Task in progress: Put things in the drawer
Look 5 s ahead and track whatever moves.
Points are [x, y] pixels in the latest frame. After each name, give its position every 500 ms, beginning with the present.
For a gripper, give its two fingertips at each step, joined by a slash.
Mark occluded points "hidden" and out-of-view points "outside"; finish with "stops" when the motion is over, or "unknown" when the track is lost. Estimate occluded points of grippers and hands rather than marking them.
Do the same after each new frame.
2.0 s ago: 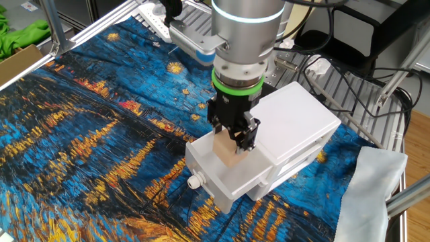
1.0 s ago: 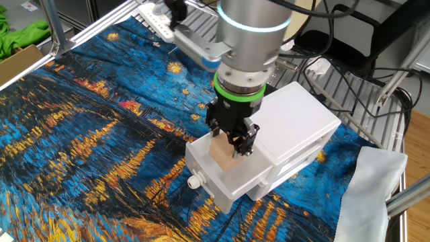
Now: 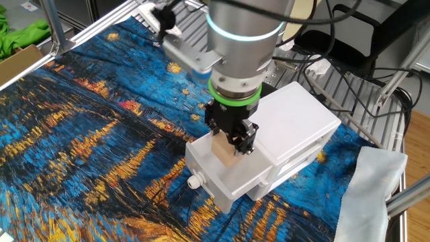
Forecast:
wooden block: [228, 151] [227, 152] [227, 154] [224, 159] [222, 162] [221, 164] [221, 165] [222, 165] [222, 165] [221, 166] [218, 167]
gripper: [237, 152]/[218, 136] [238, 153]/[217, 136] [237, 154]/[217, 138] [234, 161]/[215, 145] [231, 166]/[212, 150] [231, 168]/[212, 151] [231, 169]/[213, 152] [231, 169]/[213, 152] [231, 169]/[213, 152] [231, 170]/[212, 151] [234, 168]/[211, 145]

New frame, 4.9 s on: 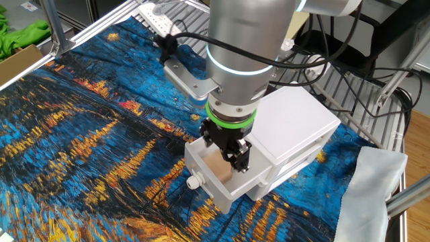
gripper: [234, 169]/[211, 146] [235, 162]/[210, 139] [225, 163]/[206, 146] [218, 168]/[199, 151] [218, 167]/[201, 153] [212, 165]/[205, 159] [209, 161]/[209, 161] [209, 161]/[209, 161] [209, 160]/[209, 160] [206, 163]/[206, 163] [200, 174]/[200, 174]

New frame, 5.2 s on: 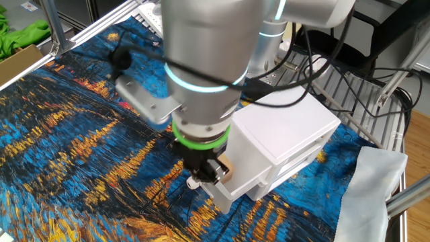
gripper: [197, 178]/[197, 178] [192, 185]/[187, 180] [193, 193]/[182, 180] [194, 192]/[183, 179] [194, 192]/[183, 179] [197, 189]/[187, 176] [199, 187]/[189, 175] stops

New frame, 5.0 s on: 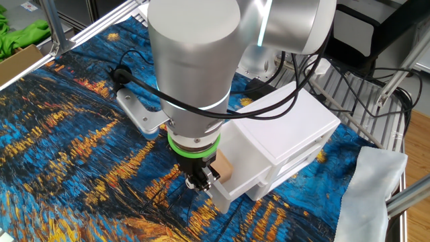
wooden block: [218, 167] [224, 158] [225, 155] [226, 155] [227, 157] [228, 156] [230, 155] [231, 153] [233, 152] [234, 150] [236, 149]
white plastic drawer with knob: [229, 164] [234, 154] [236, 151] [238, 151] [239, 152] [240, 151] [241, 150] [242, 149] [244, 147] [246, 146] [247, 145]
white plastic drawer cabinet: [282, 140] [286, 131] stops
blue and yellow painting-print tablecloth: [165, 148] [169, 142] stops
gripper: [198, 186]/[190, 177] [204, 176]/[198, 168] [205, 175]/[198, 168] [208, 172]/[201, 165] [208, 174]/[201, 166] [210, 173]/[203, 166] [211, 171]/[204, 164] [212, 170]/[206, 163] [214, 169]/[208, 162] [216, 168]/[209, 161] [218, 166]/[211, 159]

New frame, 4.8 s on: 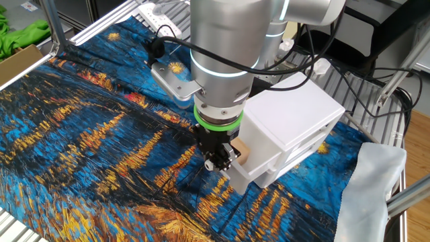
wooden block: [235, 150] [236, 148] [238, 147] [239, 145] stops
white plastic drawer with knob: [247, 146] [249, 144] [250, 143] [251, 141] [252, 139] stops
gripper: [217, 167]/[210, 160] [219, 165]/[212, 158] [220, 163]/[213, 157] [221, 162]/[214, 155] [222, 160]/[215, 154] stops

